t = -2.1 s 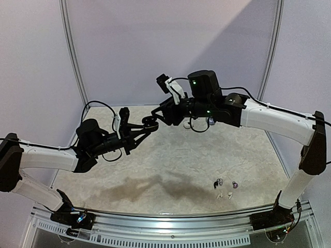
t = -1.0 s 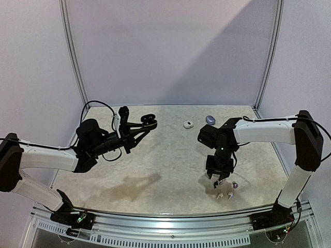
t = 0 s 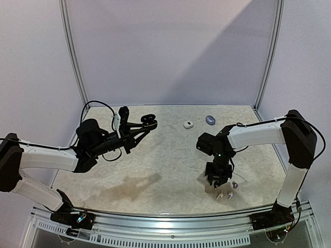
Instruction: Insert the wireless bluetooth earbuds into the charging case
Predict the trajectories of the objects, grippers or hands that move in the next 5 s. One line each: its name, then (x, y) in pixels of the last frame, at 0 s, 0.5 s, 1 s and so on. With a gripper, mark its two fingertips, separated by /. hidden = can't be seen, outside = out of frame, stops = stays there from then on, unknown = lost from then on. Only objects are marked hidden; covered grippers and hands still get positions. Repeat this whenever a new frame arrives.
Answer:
black earbud: (216, 184) (217, 183) (217, 182) (215, 181) (208, 178) (208, 177) (210, 174) (209, 173) hidden hidden hidden
robot's right gripper: (212, 184)/(218, 185) (214, 182)/(220, 182) (213, 182)/(223, 181) (212, 181)/(218, 181) (199, 181)/(205, 180) (196, 181)/(206, 179) (202, 174)/(213, 172) (201, 172)/(209, 170) (205, 176)/(207, 175) (201, 181)/(201, 181) (192, 194)/(199, 193)

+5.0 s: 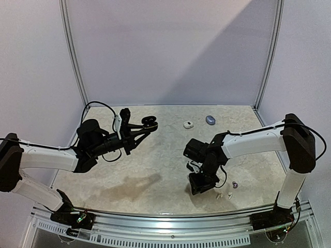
black earbud: hidden hidden hidden (195, 186) (192, 169) (190, 154) (190, 154) (190, 154) (190, 154) (190, 154) hidden
robot's right gripper: (193, 194)/(200, 193) (193, 175)/(199, 174) (199, 182)/(203, 182) (197, 184)/(198, 184) (186, 156)/(188, 156) (209, 163)/(210, 162) (219, 162)/(224, 162) (199, 139)/(206, 139) (186, 145)/(190, 144) (187, 150)/(187, 149) (189, 160)/(190, 159)

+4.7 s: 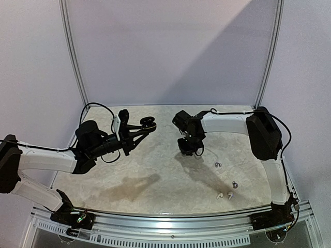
black earbud: (190, 154) hidden (193, 158) (192, 158) (191, 159) (188, 166) (188, 171) (190, 172) (189, 172) (184, 174) (179, 177)
robot's right gripper: (187, 153)/(187, 153) (189, 161)/(190, 161) (189, 150)/(197, 149) (189, 157)/(196, 156) (186, 159)/(188, 159) (177, 169)/(182, 169) (186, 170)/(191, 171) (187, 164)/(193, 164) (186, 168)/(192, 166) (188, 170)/(190, 170) (175, 176)/(177, 176)

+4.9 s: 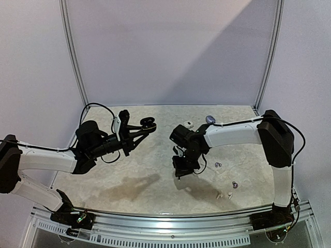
black earbud: (179, 177) (183, 179) (188, 181) (191, 183) stops
robot's right gripper: (177, 175)/(179, 175) (176, 180)/(178, 180) (183, 179)/(188, 181) (191, 181)/(197, 182) (188, 174)/(199, 175) (189, 182)/(201, 180) (192, 185)/(203, 182) (190, 180)/(200, 178) (190, 182)/(197, 182) (192, 184)/(197, 184) (193, 183)/(197, 183)

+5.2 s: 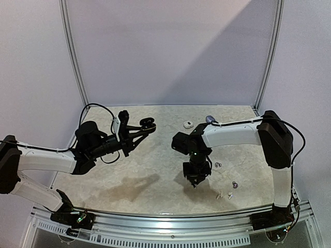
black earbud: (194, 184) (158, 104) hidden hidden hidden hidden hidden hidden hidden hidden hidden
robot's right gripper: (193, 183)/(196, 182) (158, 101)/(161, 101) (135, 112)/(138, 110) (139, 118)/(141, 116) (141, 119)/(143, 117) (141, 119)/(143, 117) (142, 118)/(145, 116) (140, 118)/(143, 117) (139, 119)/(142, 117) (139, 120)/(141, 118) (139, 122)/(143, 120)

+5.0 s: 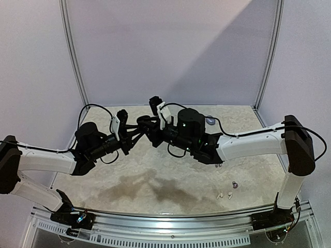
black charging case: (144, 123) (144, 123) (144, 124) (145, 126) (145, 127) (147, 129) (148, 135) (150, 139) (155, 135) (160, 128) (158, 135)
robot's left gripper: (143, 127)/(145, 130) (142, 127)/(145, 130) (143, 128)/(145, 130) (143, 130)/(145, 132) (144, 131)/(146, 134) (144, 131)/(146, 134) (147, 137)/(149, 141) (147, 139)/(148, 144) (151, 136)/(152, 139) (158, 128)/(160, 129) (155, 137)/(157, 136)
robot's right gripper: (139, 122)/(143, 120) (138, 122)/(143, 120) (137, 125)/(144, 120) (136, 127)/(145, 121) (139, 126)/(147, 119) (143, 122)/(151, 113) (139, 107)/(149, 102) (150, 132)/(160, 126) (202, 119)/(219, 118) (207, 111)/(220, 109) (204, 119)/(216, 116)

